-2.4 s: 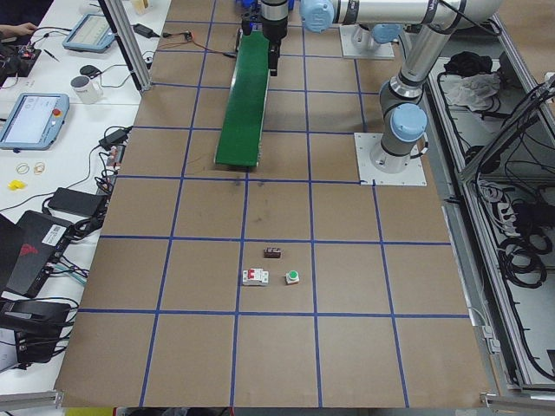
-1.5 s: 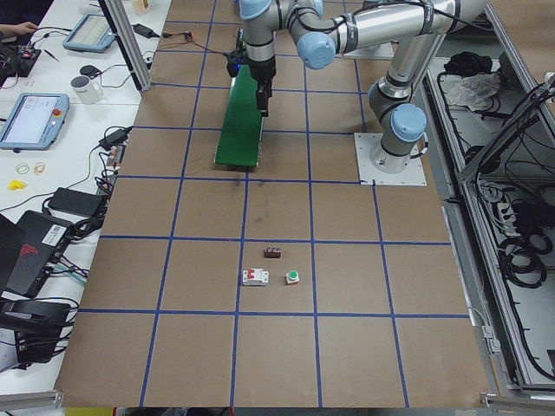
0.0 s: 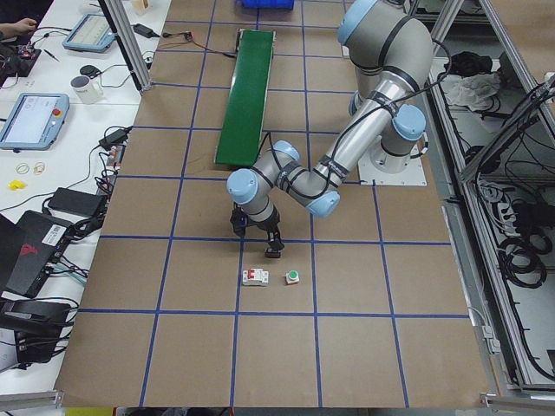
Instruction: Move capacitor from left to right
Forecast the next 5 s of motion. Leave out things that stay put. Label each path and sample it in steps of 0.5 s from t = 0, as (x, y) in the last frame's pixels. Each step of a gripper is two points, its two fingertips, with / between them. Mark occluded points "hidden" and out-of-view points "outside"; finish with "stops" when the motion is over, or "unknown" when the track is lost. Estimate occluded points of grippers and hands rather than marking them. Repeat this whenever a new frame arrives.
dark brown cylindrical capacitor: (272, 253) (272, 253) (272, 253) (272, 253) (272, 253) (268, 244) (258, 219) (238, 161) (229, 136) (232, 146) (233, 146)
robot's left gripper: (282, 245)/(277, 222) (283, 252)/(279, 229) (281, 254)/(278, 231) (279, 258)/(277, 235) (278, 258)/(278, 239) (278, 253)/(279, 244) (260, 222)/(261, 213) (232, 151)/(235, 144) (234, 139)/(237, 132) (236, 150)/(239, 143) (239, 153)/(242, 146)

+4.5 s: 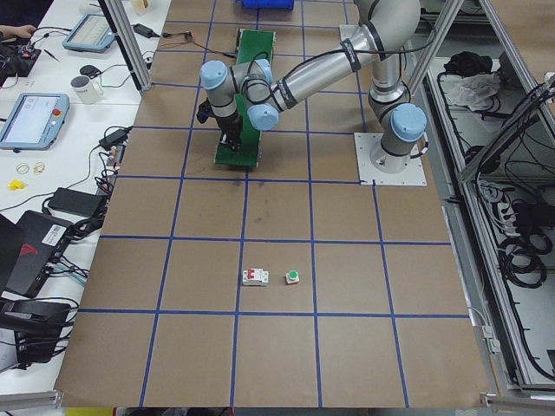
dark brown cylindrical capacitor: (232, 146) (233, 146) (235, 147) (238, 138) (240, 128) (241, 120) (242, 113) (243, 105) (245, 98) (246, 91) (246, 84)
robot's left gripper: (236, 150)/(239, 143) (239, 153)/(242, 146) (242, 144)/(247, 127) (254, 122)/(259, 104) (268, 111)/(271, 94) (281, 111)/(283, 95) (284, 109)/(284, 93) (290, 102)/(289, 86) (291, 102)/(290, 86) stops
robot's right gripper: outside outside outside outside outside (259, 23)/(260, 11) (258, 38)/(259, 27) (256, 40)/(257, 31) (256, 42)/(256, 33) stops

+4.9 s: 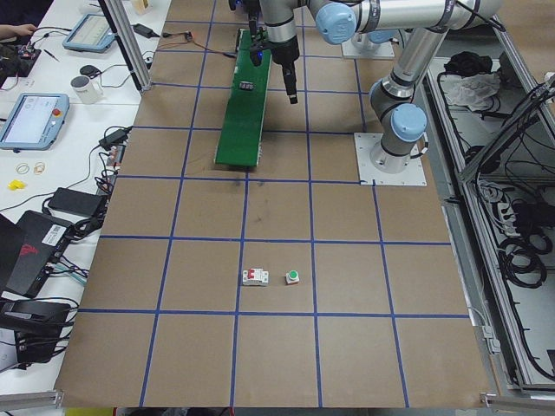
dark brown cylindrical capacitor: (246, 86) (247, 80) (248, 74) (249, 68) hidden hidden hidden hidden hidden hidden hidden
robot's left gripper: (295, 104)/(293, 88) (294, 105)/(292, 90) (292, 107)/(290, 91) (291, 108)/(290, 92) (290, 108)/(289, 93) (288, 109)/(287, 94) (288, 109)/(287, 94) (288, 109)/(287, 94) (288, 109)/(287, 94) (285, 110)/(283, 95) (280, 110)/(279, 94)
robot's right gripper: (254, 44)/(254, 35) (254, 44)/(254, 35) (252, 44)/(254, 35) (252, 49)/(256, 40) (251, 57)/(256, 47) (251, 59)/(255, 49) (252, 57)/(254, 46) (254, 48)/(255, 44) (249, 12)/(249, 7) outside outside

